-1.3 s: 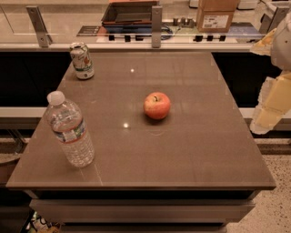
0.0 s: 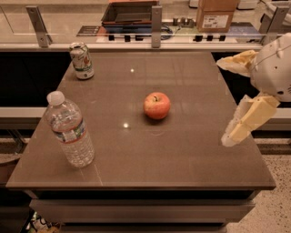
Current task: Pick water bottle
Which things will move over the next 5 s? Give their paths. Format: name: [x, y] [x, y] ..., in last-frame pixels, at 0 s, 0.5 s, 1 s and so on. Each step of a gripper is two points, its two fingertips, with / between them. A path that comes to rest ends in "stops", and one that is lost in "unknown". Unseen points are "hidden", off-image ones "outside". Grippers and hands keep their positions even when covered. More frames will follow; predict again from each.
robot gripper: [218, 63]/[226, 142] [188, 70]/[196, 151] [163, 77]/[169, 157] [152, 80]/[146, 154] [137, 78]/[122, 148] [118, 80]/[102, 150] [101, 85]/[85, 156] [88, 90]/[70, 161] [75, 93]/[56, 165] [65, 104]/[51, 149] [61, 109]/[48, 143]

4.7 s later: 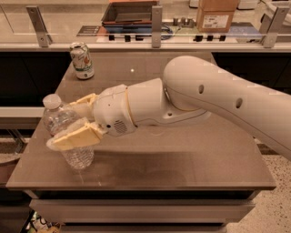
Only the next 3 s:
clear plastic water bottle: [68, 133] [67, 133] [66, 134] [65, 130] [64, 119] [57, 98] [48, 81]
robot gripper: [61, 108]/[49, 144] [61, 109]/[47, 143] [60, 109]/[46, 142] [59, 105]/[45, 138] [58, 94]/[45, 129] [50, 72]/[39, 111] [40, 52]/[29, 95]

